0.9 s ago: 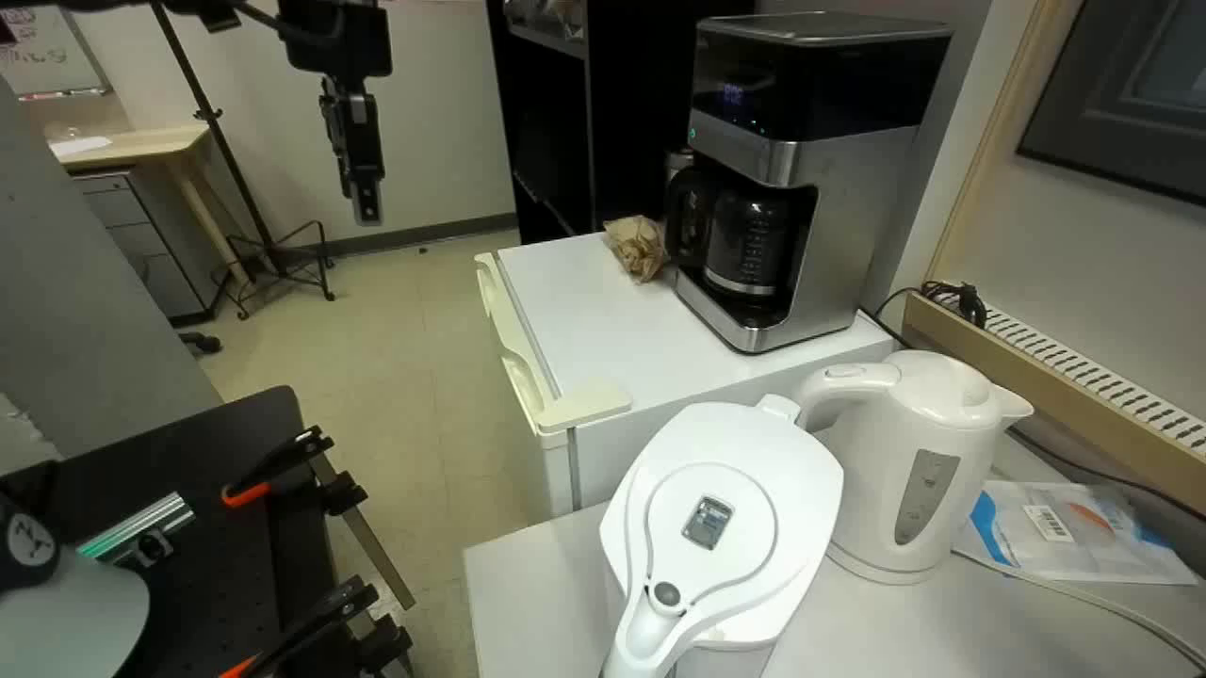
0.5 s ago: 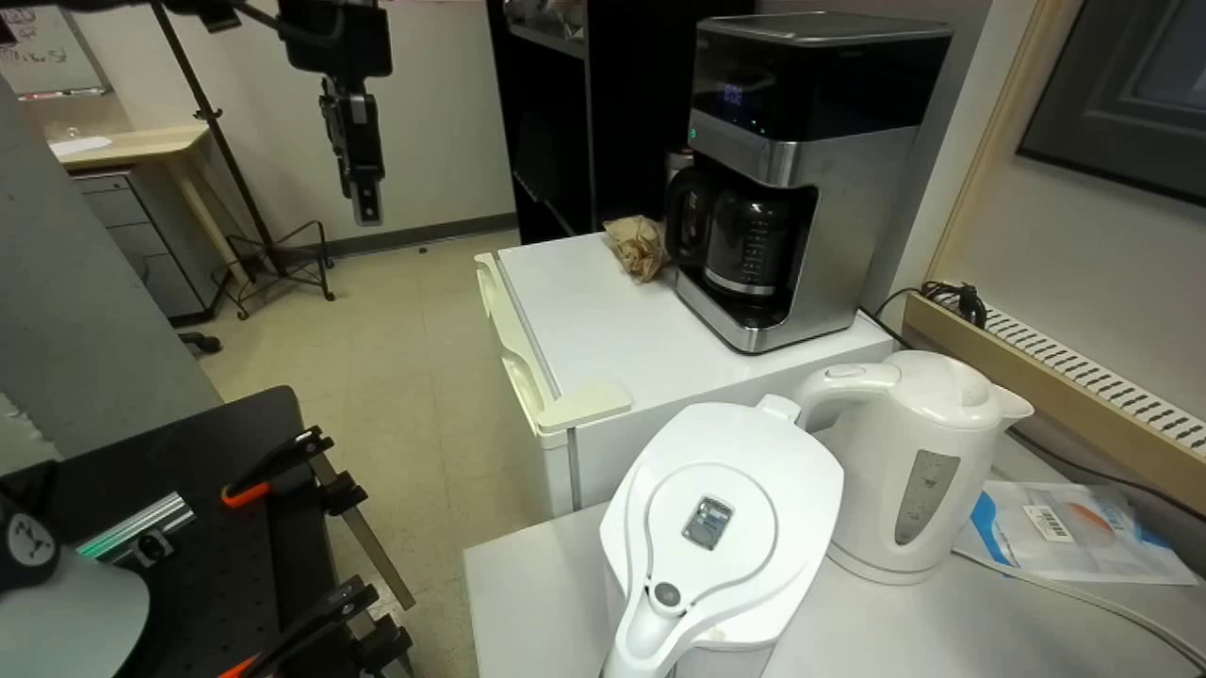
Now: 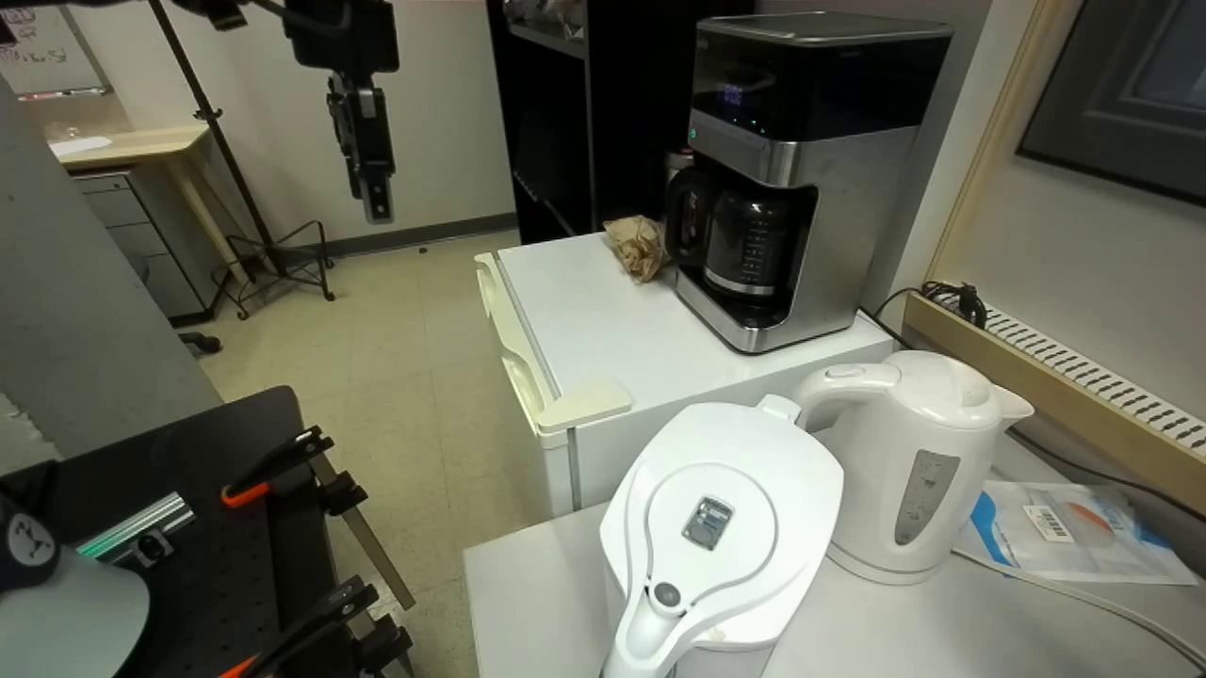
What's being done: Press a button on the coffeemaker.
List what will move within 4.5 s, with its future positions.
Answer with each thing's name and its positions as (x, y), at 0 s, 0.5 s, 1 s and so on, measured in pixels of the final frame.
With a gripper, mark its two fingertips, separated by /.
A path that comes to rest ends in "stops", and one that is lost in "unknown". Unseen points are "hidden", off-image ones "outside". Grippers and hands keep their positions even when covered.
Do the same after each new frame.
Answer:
gripper: (385, 224)/(370, 202) (467, 203)/(435, 209) (562, 174)/(531, 198) (632, 151)/(631, 152) (690, 144)/(688, 145) (716, 140)/(715, 141) (739, 140)/(737, 141) (749, 140)/(747, 141) (744, 143)/(743, 144) (709, 153)/(708, 154)

